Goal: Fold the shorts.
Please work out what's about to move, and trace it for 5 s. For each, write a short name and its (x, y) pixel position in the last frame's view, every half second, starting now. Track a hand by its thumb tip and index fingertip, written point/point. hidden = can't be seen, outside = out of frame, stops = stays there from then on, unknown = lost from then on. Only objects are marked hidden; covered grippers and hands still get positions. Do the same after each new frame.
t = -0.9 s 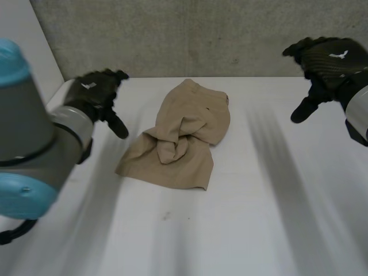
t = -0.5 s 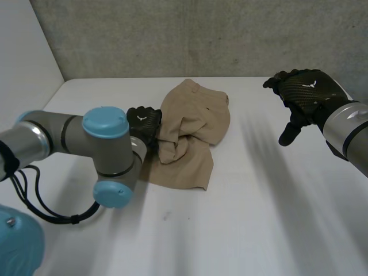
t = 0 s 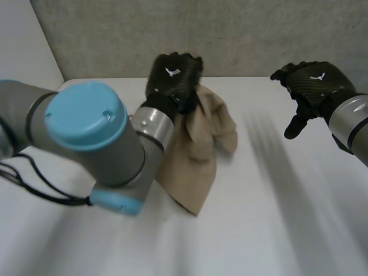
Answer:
tan shorts: (193, 144) (211, 181) (211, 200) (194, 189) (193, 178) (193, 178) (190, 177) (192, 173) (194, 168) (195, 164) (199, 165)
left robot hand: (193, 107)/(200, 75) (166, 148)/(178, 105) (142, 153)/(152, 113) (166, 152)/(175, 121) (256, 221)/(281, 175) (151, 151)/(162, 97) (123, 172)/(133, 139) (123, 187)/(133, 156) (122, 201)/(133, 172) (122, 216)/(133, 189) (119, 217)/(130, 190)
right robot hand: (288, 136)/(271, 78) (287, 137)/(269, 78) (288, 141)/(268, 83) (294, 142)/(273, 83) (302, 129)/(282, 68) (283, 161)/(262, 104) (255, 182)/(248, 167) (262, 190)/(252, 172) (269, 197)/(256, 177) (276, 204)/(260, 182) (283, 202)/(267, 179)

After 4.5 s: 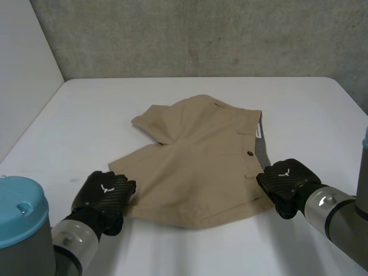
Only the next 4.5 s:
tan shorts: (195, 164) (199, 165) (202, 166) (206, 174) (215, 196) (218, 174) (217, 160) stops
left robot hand: (122, 216)/(133, 189) (119, 217)/(130, 190) (117, 219)/(127, 191) (116, 228)/(127, 200) (126, 237)/(140, 206) (154, 144)/(163, 119) (164, 132)/(172, 111) (155, 152)/(164, 118) (146, 173)/(156, 126) (140, 185)/(152, 131)
right robot hand: (276, 204)/(260, 182) (283, 202)/(267, 179) (290, 200)/(273, 177) (300, 204)/(282, 180) (318, 215)/(295, 189) (300, 167)/(286, 148) (286, 151)/(275, 132) (290, 168)/(281, 150) (293, 185)/(286, 168) (295, 195)/(289, 178)

